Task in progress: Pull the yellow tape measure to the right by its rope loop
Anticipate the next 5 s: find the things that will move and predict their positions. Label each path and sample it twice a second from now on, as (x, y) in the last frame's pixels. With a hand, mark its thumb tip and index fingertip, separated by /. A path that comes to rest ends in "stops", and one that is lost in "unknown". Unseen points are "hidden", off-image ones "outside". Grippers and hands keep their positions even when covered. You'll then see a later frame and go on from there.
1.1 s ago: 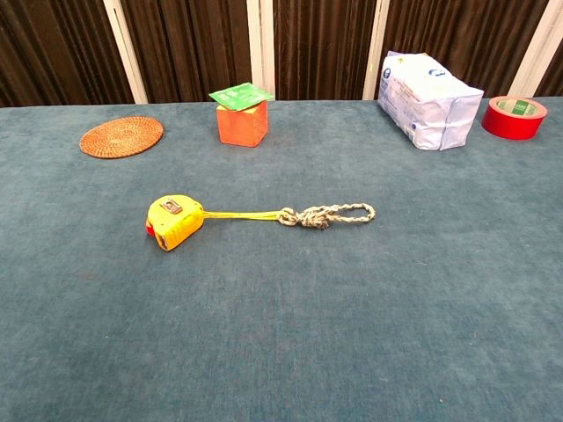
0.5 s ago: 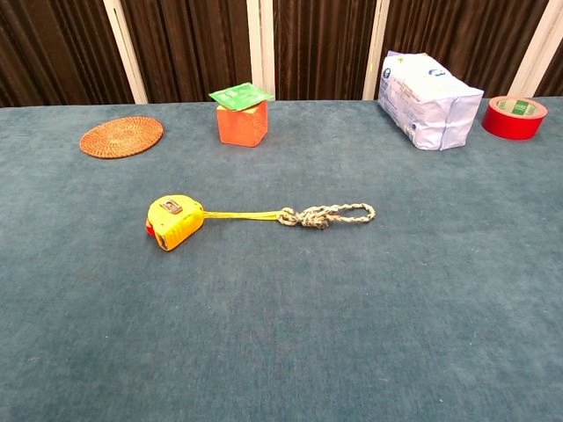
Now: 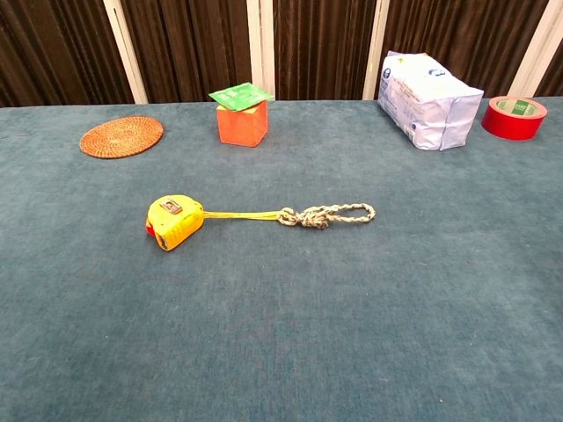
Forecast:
yellow tape measure: (176, 221) (176, 221) (176, 221) (176, 221) (176, 221) (176, 221) (176, 221) (176, 221) (176, 221) (178, 220) (192, 220)
knotted beige rope loop: (324, 215) (324, 215) (324, 215) (324, 215) (324, 215) (324, 215) (324, 215) (324, 216) (326, 215) (332, 206) (348, 196)
white robot hand with black fingers: outside (448, 172)/(433, 142) (381, 210)/(373, 189) (376, 220)/(373, 203) (375, 221)/(373, 210) (370, 223)/(366, 212) (365, 222)/(361, 210) (365, 228)/(362, 217) (365, 225)/(364, 218) (378, 208)/(376, 200) (397, 194)/(395, 186)

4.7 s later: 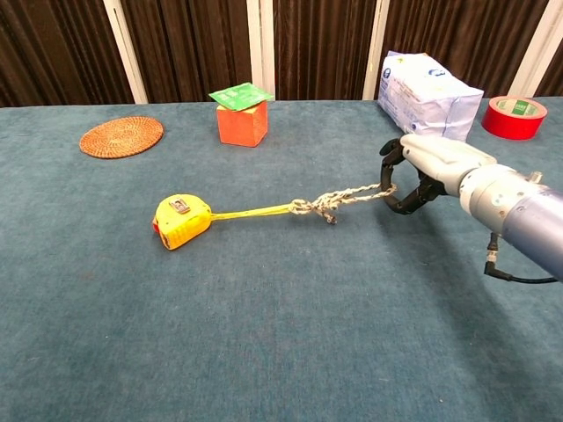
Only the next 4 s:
yellow tape measure: (183, 220) (198, 220) (244, 218) (299, 215) (369, 210) (435, 205) (475, 203) stops
knotted beige rope loop: (339, 200) (354, 194) (397, 185) (449, 175) (508, 166) (552, 160) hidden (561, 197) (561, 197)
white robot hand with black fingers: (388, 200)/(386, 192) (403, 191)/(401, 183) (444, 178)/(443, 171) (498, 166)/(497, 158) outside outside outside outside outside

